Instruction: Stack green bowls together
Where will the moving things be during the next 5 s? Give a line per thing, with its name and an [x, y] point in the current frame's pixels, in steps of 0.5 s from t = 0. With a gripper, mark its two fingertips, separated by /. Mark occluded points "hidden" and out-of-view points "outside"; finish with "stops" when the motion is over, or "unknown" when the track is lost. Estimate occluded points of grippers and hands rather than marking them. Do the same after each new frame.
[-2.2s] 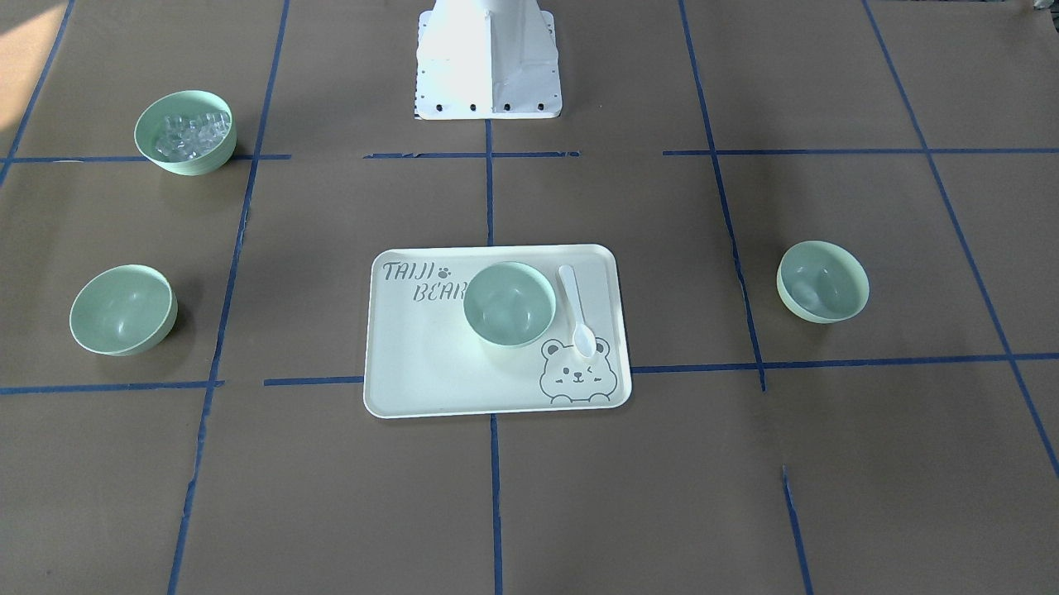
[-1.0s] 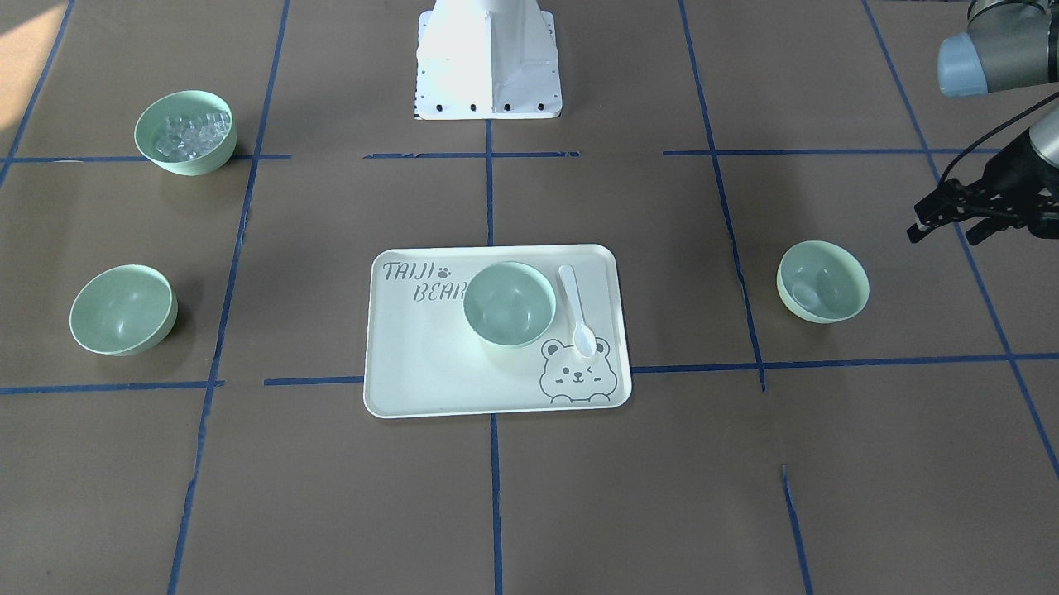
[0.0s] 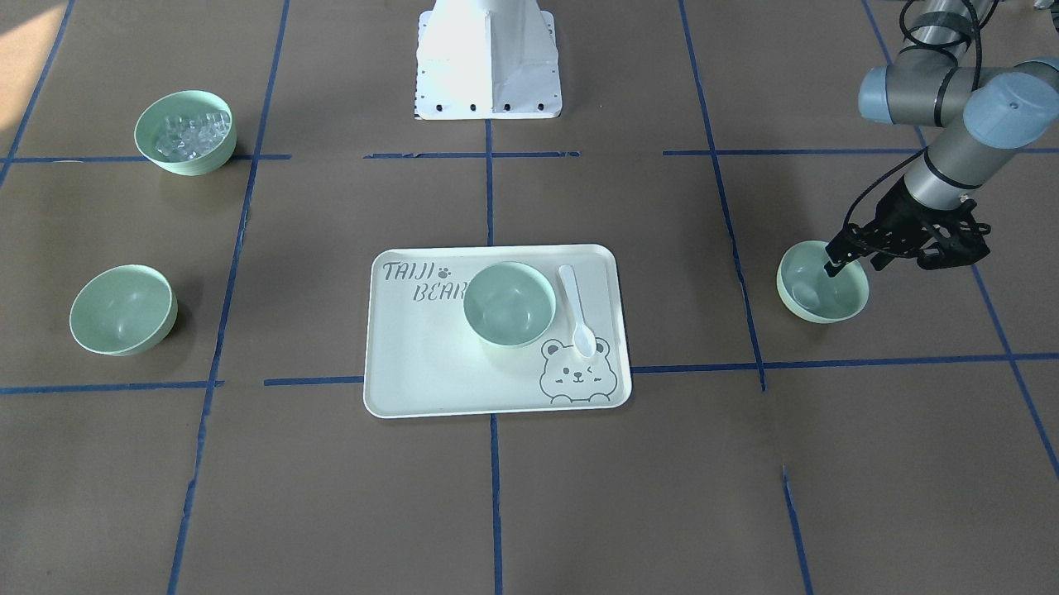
empty green bowl: [822, 283] [822, 281] [817, 279] [776, 281] [736, 283] [694, 283] [637, 272] [591, 265] [555, 263] [520, 260] [514, 274]
robot's left gripper: [874, 266]/[828, 272] [857, 277]/[824, 282] [847, 278]/[840, 279] [841, 259]/[838, 259] [797, 273]/[795, 274] [718, 270]/[716, 272] [647, 254]/[645, 256] [620, 250]/[618, 251] [583, 246]/[580, 248] [548, 241]/[545, 243] [546, 259]/[543, 261]
robot's right gripper: outside outside outside outside [26, 302]/outside [72, 306]/[13, 311] [105, 310]/[46, 313] [123, 319]/[81, 321] [112, 321]/[109, 322] [85, 319]/[82, 319] [79, 317]/[76, 317]

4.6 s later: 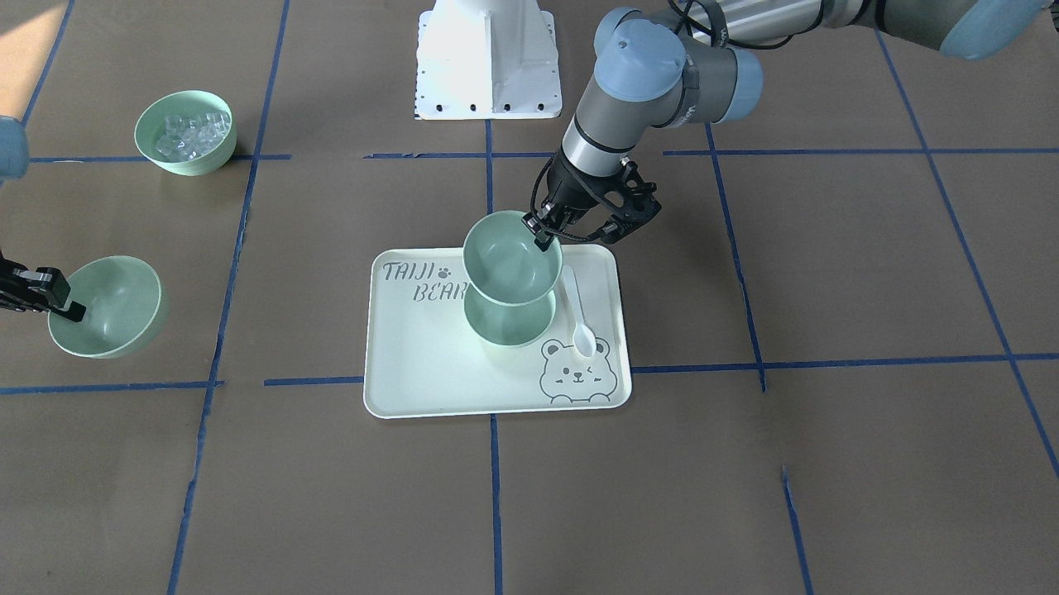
empty green bowl: [511, 259] [514, 279] [512, 288] [510, 295] stops
empty green bowl: [106, 307] [104, 303] [113, 301] [123, 300] [162, 297] [323, 286] [448, 277] [483, 276] [500, 277] [505, 285] [508, 297]
robot's left gripper: [544, 244]/[541, 246] [547, 263]/[544, 264] [547, 270]/[544, 271] [549, 281]/[541, 286] [589, 271]/[545, 295] [671, 260]/[616, 279] [780, 274]/[718, 287] [877, 283]/[809, 291] [945, 284]/[873, 287] [984, 285]/[910, 287] [989, 288]/[917, 289]
robot's right gripper: [82, 319]/[79, 319] [79, 316]/[76, 316] [79, 315]/[76, 315] [80, 313]/[77, 313] [135, 317]/[132, 317] [326, 304]/[323, 304] [417, 287]/[413, 287] [447, 287]/[443, 288] [458, 289]/[455, 289] [471, 295]/[466, 296] [496, 300]/[451, 301]

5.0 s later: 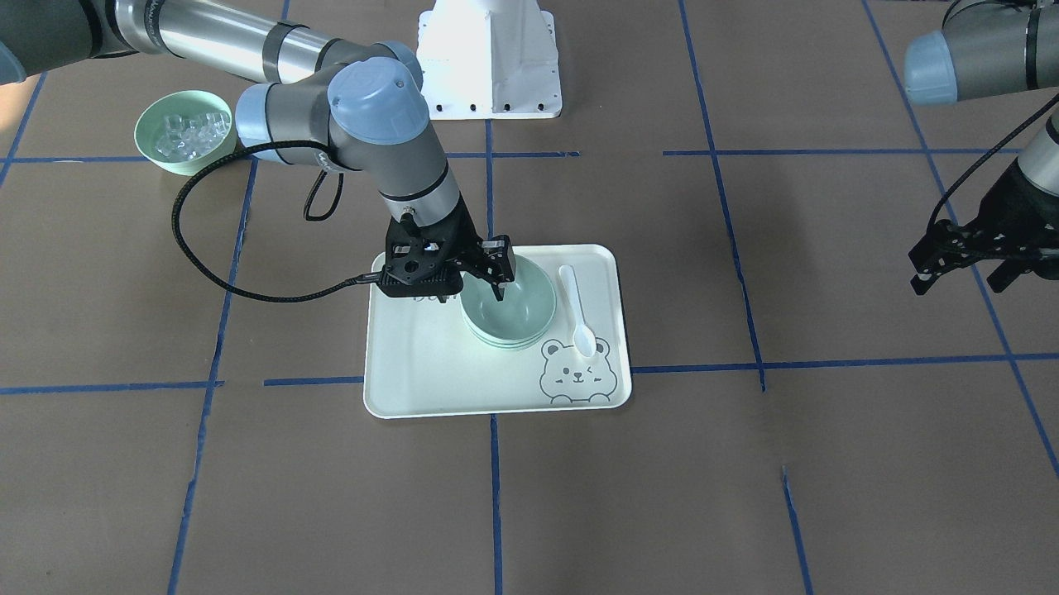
robot's left gripper: [989, 288]/[918, 289] [1008, 286]/[936, 287] outside/[997, 253] outside outside stops
robot's right gripper: [496, 299]/[448, 301] [431, 283]/[365, 286] [271, 262]/[196, 273] [25, 261]/outside outside outside outside outside outside stops

